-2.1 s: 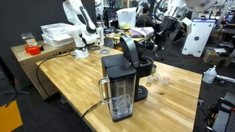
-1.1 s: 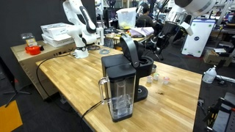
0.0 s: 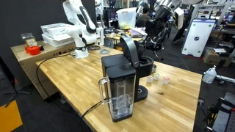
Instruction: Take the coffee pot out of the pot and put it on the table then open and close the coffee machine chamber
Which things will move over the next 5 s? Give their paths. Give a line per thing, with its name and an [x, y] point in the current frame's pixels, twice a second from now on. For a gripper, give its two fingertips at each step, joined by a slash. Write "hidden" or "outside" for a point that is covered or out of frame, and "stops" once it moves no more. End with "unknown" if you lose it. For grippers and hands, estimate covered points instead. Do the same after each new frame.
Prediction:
gripper: [143, 41]/[143, 41] [140, 37]/[140, 37] [137, 36]/[137, 36] [134, 34]/[134, 34] [129, 33]/[129, 33] [127, 32]/[127, 32] [123, 34]/[123, 34] [123, 34]/[123, 34] [122, 32]/[122, 32] [120, 35]/[120, 35] [117, 39]/[117, 39]

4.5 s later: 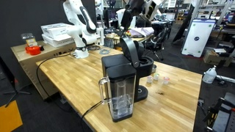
black coffee machine lid with gray handle: [131, 49] [131, 49] [131, 49] [131, 49] [131, 49] [131, 49] [131, 49] [133, 49] [136, 50] [139, 53] [140, 54]
gripper: [119, 36]/[119, 36] [117, 38]/[117, 38] [117, 36]/[117, 36] [119, 37]/[119, 37] [120, 35]/[120, 35] [120, 39]/[120, 39] [120, 40]/[120, 40] [122, 38]/[122, 38] [128, 37]/[128, 37] [138, 45]/[138, 45] [143, 46]/[143, 46]

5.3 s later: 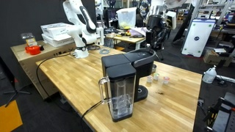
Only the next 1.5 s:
gripper: [148, 52]/[148, 52] [149, 54]/[149, 54] [152, 50]/[152, 50] [160, 49]/[160, 49]

